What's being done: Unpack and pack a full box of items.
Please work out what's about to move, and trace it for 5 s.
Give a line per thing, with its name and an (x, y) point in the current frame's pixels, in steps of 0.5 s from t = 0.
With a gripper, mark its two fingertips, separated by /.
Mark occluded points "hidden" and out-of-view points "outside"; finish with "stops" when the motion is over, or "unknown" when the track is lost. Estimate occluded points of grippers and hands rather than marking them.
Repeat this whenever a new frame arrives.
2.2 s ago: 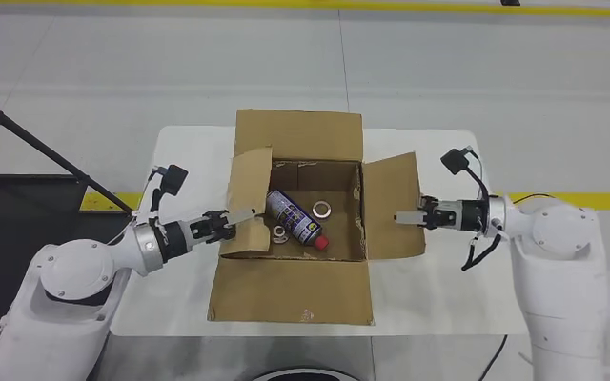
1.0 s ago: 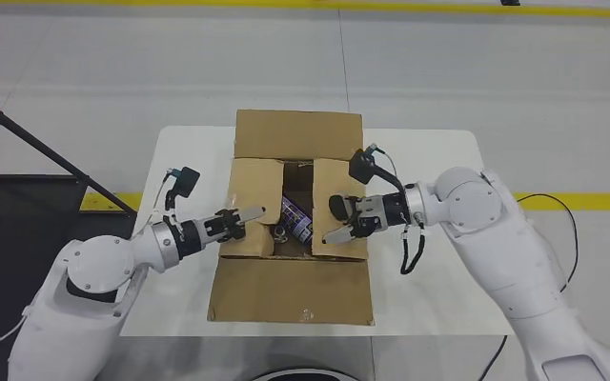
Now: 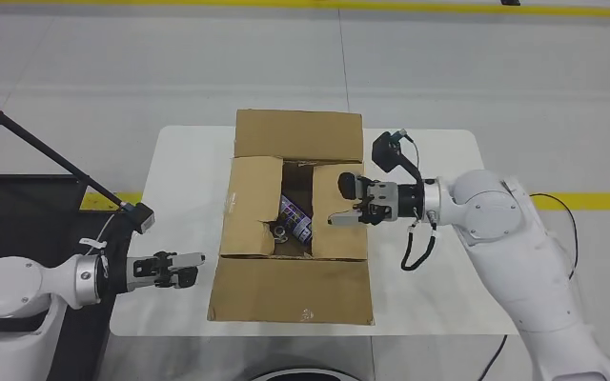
robot's left gripper: (194, 271)/(202, 256) (219, 294)/(225, 284) (226, 295)/(230, 289) (228, 289)/(224, 278) (234, 269)/(227, 253) (233, 243)/(228, 223) (233, 230)/(238, 212) (236, 225)/(245, 208) (198, 193)/(183, 167) (184, 192)/(164, 162) (180, 205)/(156, 171)
robot's right gripper: (329, 223)/(339, 182) (332, 213)/(345, 174) (347, 140)/(369, 139) (350, 114)/(368, 131) (358, 113)/(360, 129) (380, 123)/(363, 131) (364, 156)/(354, 164) (347, 180)/(343, 191) (343, 186)/(339, 201) (343, 186)/(339, 201) (337, 186)/(340, 205)

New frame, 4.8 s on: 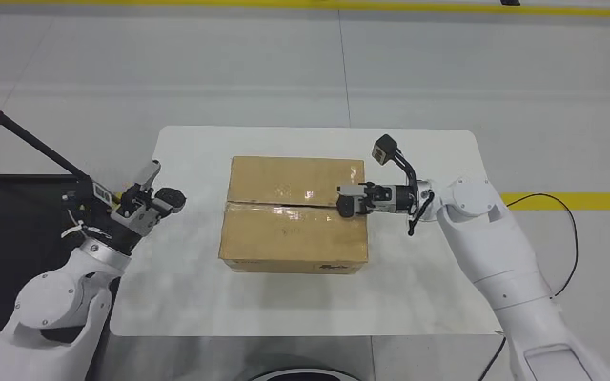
clear tape strip: hidden hidden hidden (194, 194) (185, 188) (146, 178) (168, 170) (189, 162) (231, 169) (254, 175) (267, 181)
robot's left gripper: (177, 194)/(153, 162) (194, 233)/(178, 197) (199, 227)/(184, 191) (184, 199)/(154, 167) (162, 177)/(124, 151) (142, 170)/(97, 151) (148, 159)/(112, 145) (202, 152)/(196, 144) (257, 158)/(269, 156) (287, 163)/(305, 162) (311, 165)/(330, 158)
robot's right gripper: (339, 188)/(338, 205) (337, 185)/(340, 205) (337, 185)/(340, 205) (337, 185)/(340, 205) (337, 185)/(340, 205) (337, 182)/(338, 201) (352, 178)/(346, 195) (379, 182)/(365, 198) (393, 186)/(376, 201) (402, 187)/(383, 203) (412, 192)/(391, 207)

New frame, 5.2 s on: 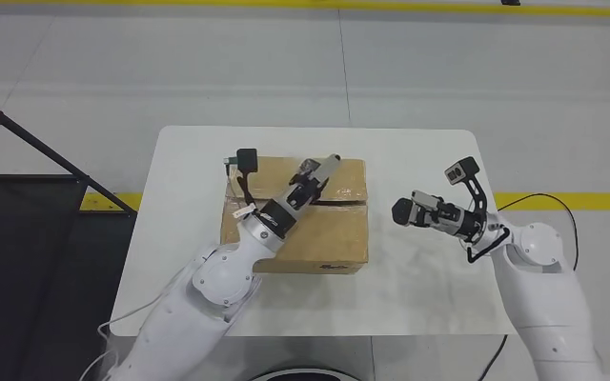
clear tape strip: (271, 184) (279, 192) (285, 197) (291, 201) (292, 202) (294, 203) stops
robot's left gripper: (317, 167)/(337, 159) (332, 174)/(356, 167) (340, 173)/(365, 164) (353, 179)/(382, 171) (312, 149)/(322, 136) (194, 170)/(178, 150) (211, 191)/(201, 168) (219, 196)/(209, 173) (207, 195)/(187, 172) (193, 195)/(169, 173) (197, 193)/(175, 169)
robot's right gripper: (414, 193)/(392, 208) (415, 195)/(393, 211) (421, 194)/(398, 210) (425, 193)/(401, 209) (414, 190)/(386, 198) (349, 175)/(344, 196) (326, 177)/(327, 199) (277, 184)/(290, 207) (231, 183)/(256, 203) (208, 188)/(237, 206) (230, 193)/(255, 209)

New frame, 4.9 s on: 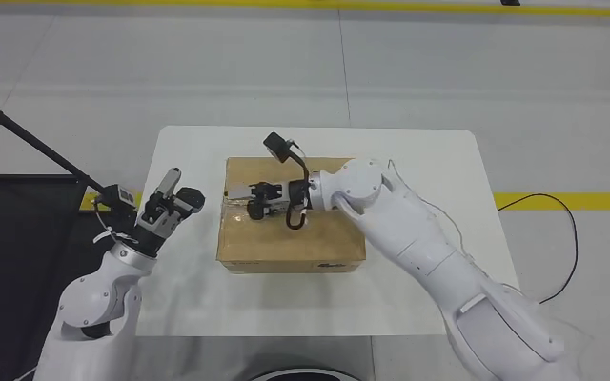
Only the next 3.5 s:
brown cardboard box: (292, 216) (292, 216) (292, 216) (303, 213) (308, 213) (312, 213) stops
clear tape strip: (292, 207) (292, 207) (292, 207) (303, 203) (309, 203) (313, 202) stops
robot's left gripper: (197, 193)/(174, 170) (200, 190)/(178, 166) (207, 189)/(188, 164) (215, 191)/(200, 166) (228, 198)/(218, 173) (238, 197)/(230, 171) (240, 195)/(233, 168) (204, 183)/(187, 157)
robot's right gripper: (226, 192)/(253, 208) (269, 181)/(290, 200) (314, 178)/(327, 200) (354, 171)/(356, 197) (371, 170)/(367, 195) (397, 171)/(385, 196) (402, 172)/(387, 197) (440, 180)/(422, 188)

